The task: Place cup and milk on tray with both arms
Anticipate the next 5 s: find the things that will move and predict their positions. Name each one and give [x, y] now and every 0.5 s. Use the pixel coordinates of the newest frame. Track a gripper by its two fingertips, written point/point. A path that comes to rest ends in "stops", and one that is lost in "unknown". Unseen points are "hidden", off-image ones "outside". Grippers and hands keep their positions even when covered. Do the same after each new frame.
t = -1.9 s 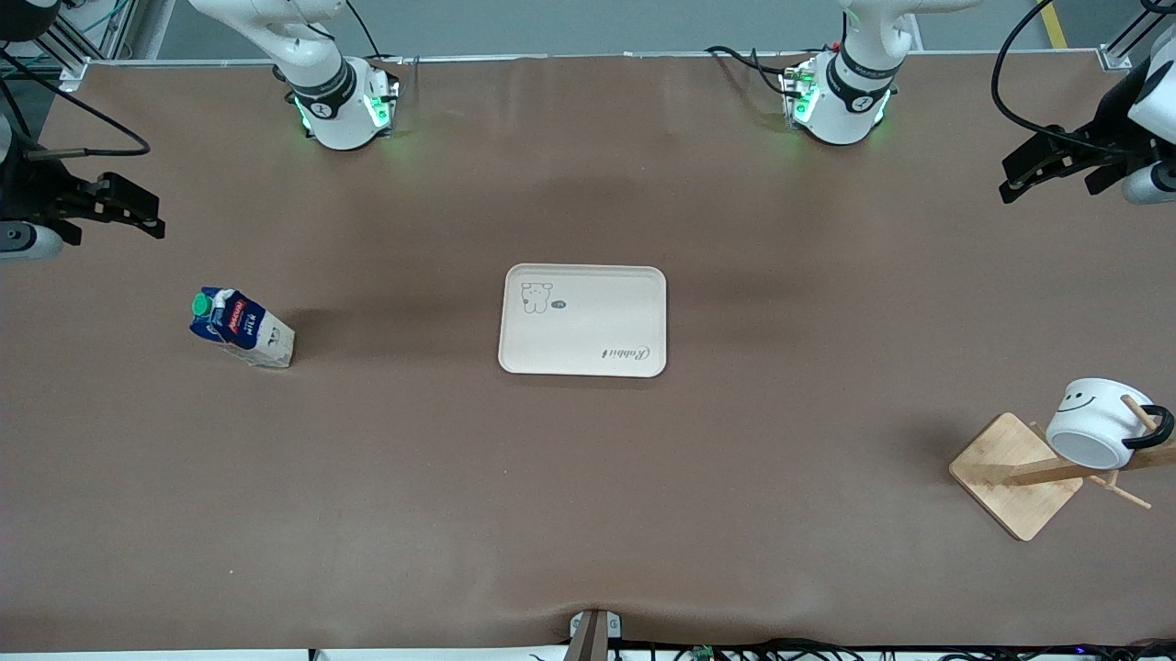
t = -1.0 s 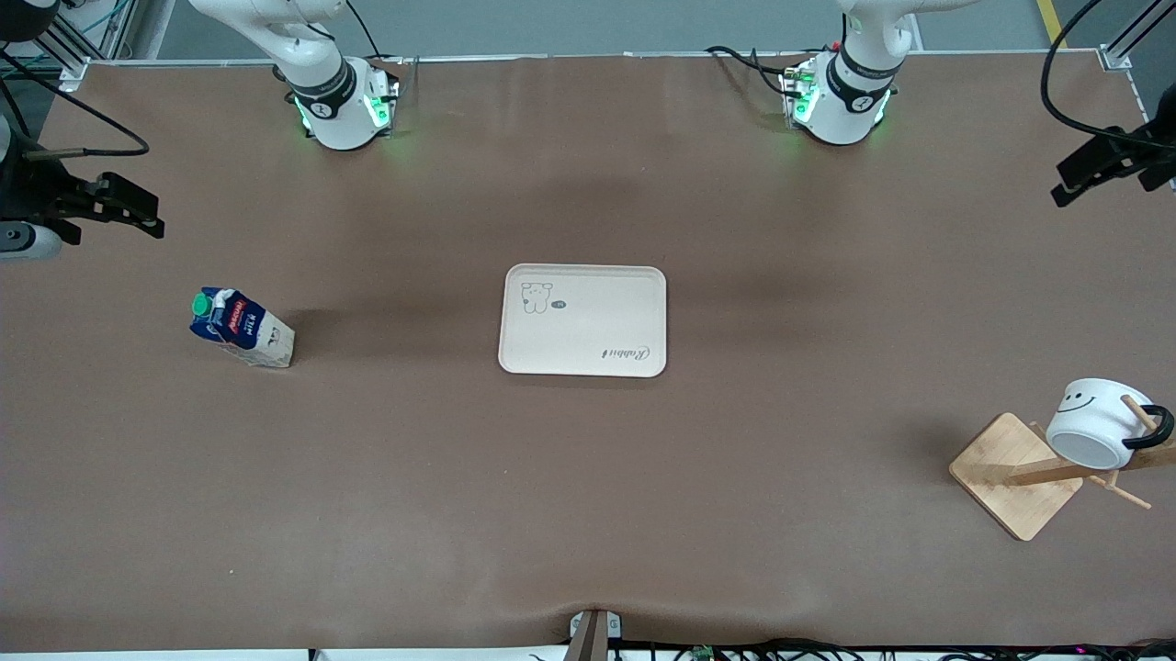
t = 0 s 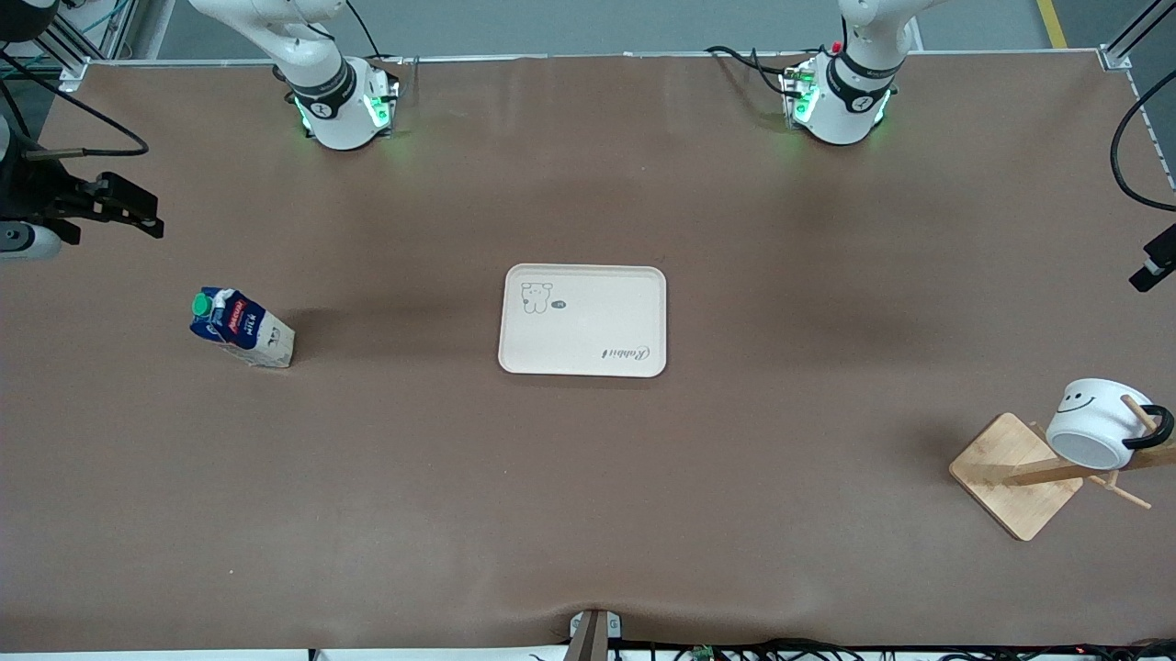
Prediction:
white smiley mug: [1101, 424] [1101, 424] [1101, 425] [1101, 425] [1100, 426] [1100, 426] [1102, 428] [1102, 425] [1089, 401] [1048, 377] [1002, 352]
robot's left gripper: [1138, 286]/outside [1137, 324]/outside [1107, 357]/[1147, 370] [1105, 381]/[1139, 393] [1099, 398]/[1127, 409] [1091, 410]/[1109, 417] [1091, 415]/[1094, 416] [1090, 411]/[1093, 412] [1075, 389]/[1078, 390] [1073, 351]/[1076, 352] [1027, 342]/[1030, 342]
robot's right gripper: [82, 237]/[159, 231] [77, 236]/[154, 231] [81, 238]/[158, 232] [92, 249]/[168, 242] [100, 257]/[174, 250] [117, 271]/[188, 263] [123, 276]/[193, 270] [125, 292]/[191, 287] [128, 318]/[188, 318] [141, 318]/[199, 319] [164, 329]/[216, 333]

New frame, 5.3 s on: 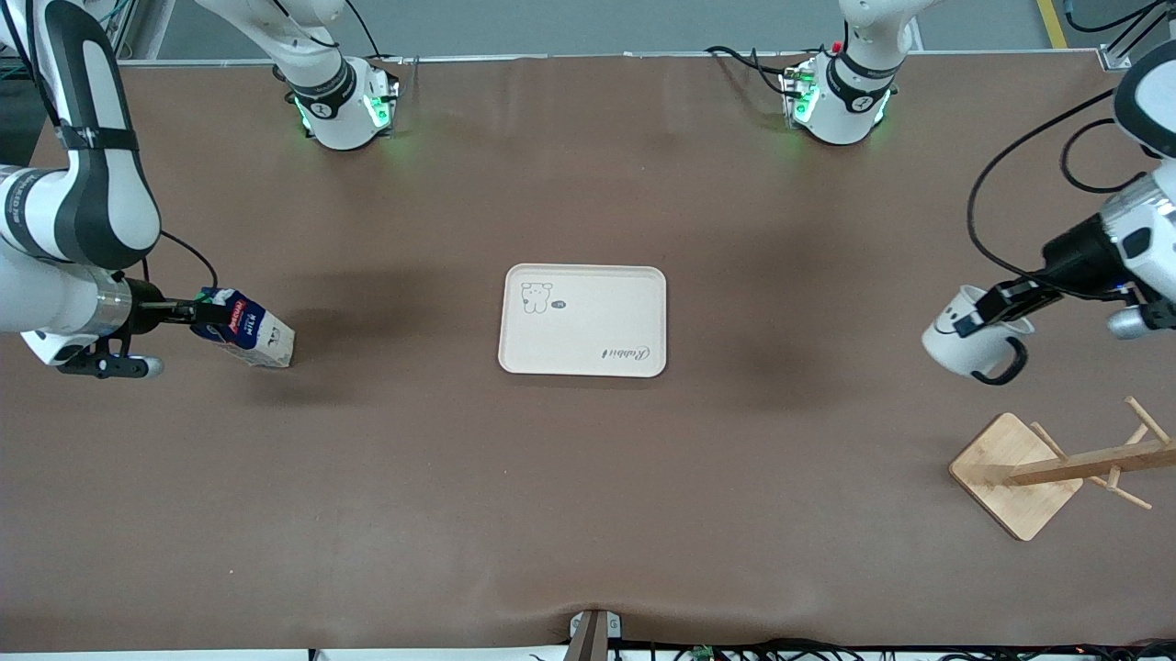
white smiley mug: [972, 336] [893, 327] [810, 313] [731, 298] [678, 295] [650, 296] stops
blue and white milk carton: [244, 329] [244, 329] [248, 329] [248, 323] [228, 314] [201, 314] [206, 321] [246, 316] [306, 306] [376, 290] [451, 291]
robot's left gripper: [960, 332]/[963, 331] [874, 326]/[877, 325] [796, 321]/[800, 320] [708, 304]/[711, 302] [650, 315]/[653, 312] [629, 312]/[632, 308] [622, 313]/[624, 310] [626, 315]/[628, 311] [623, 325]/[636, 305] [623, 345]/[649, 303] [706, 357]/[732, 307]
robot's right gripper: [173, 313]/[226, 316] [187, 303]/[238, 306] [202, 326]/[233, 328] [205, 323]/[232, 323] [185, 311]/[213, 311] [140, 314]/[171, 316] [142, 317]/[176, 318] [197, 315]/[230, 316] [258, 307]/[291, 307] [340, 291]/[373, 289] [451, 280]/[482, 279]

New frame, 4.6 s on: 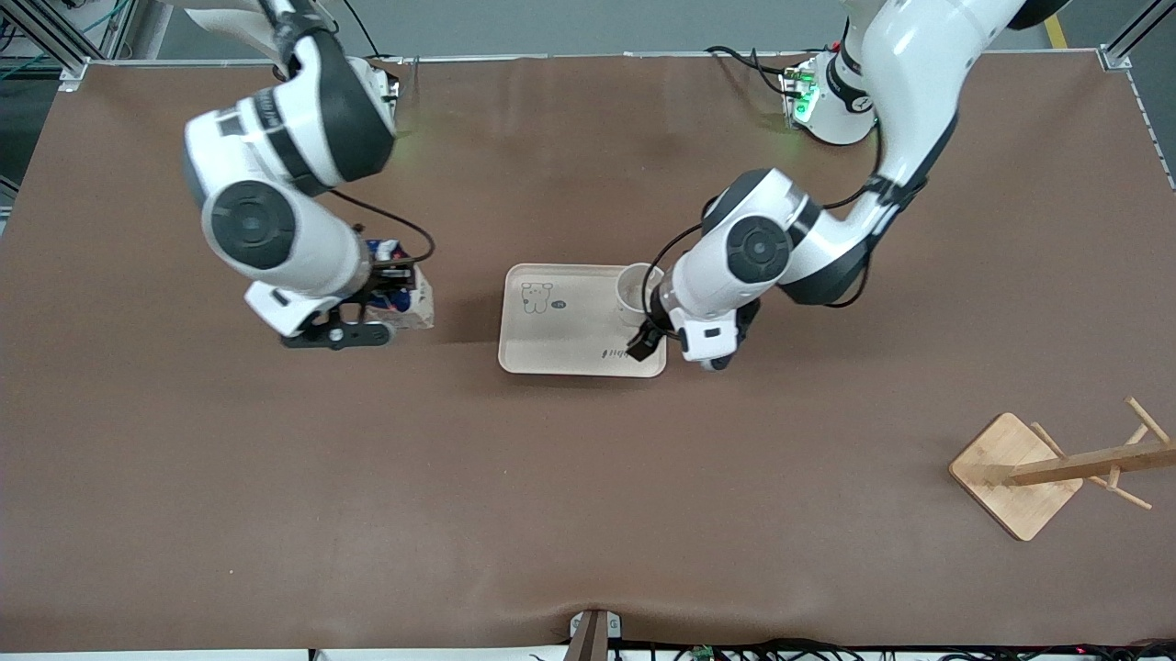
blue and white milk carton: [393, 286] [471, 292] [526, 296] [536, 296] stops
robot's left gripper: [635, 345]/[661, 301] [734, 361]/[761, 311] [849, 356]/[889, 313] [949, 314]/[1002, 280] [984, 287]/[1046, 261] [1020, 250]/[1096, 235] [1038, 213]/[1121, 201] [1020, 201]/[1099, 193] [1010, 200]/[1087, 192] [995, 204]/[1071, 196] [997, 206]/[1072, 197]
robot's right gripper: [363, 286]/[395, 285] [468, 288]/[498, 288] [507, 297]/[536, 297] [514, 297]/[542, 296] [510, 298]/[554, 296] [508, 300]/[562, 297] [478, 310]/[537, 307] [426, 323]/[492, 325] [280, 304]/[353, 313] [105, 298]/[184, 292] [73, 236]/[153, 229]

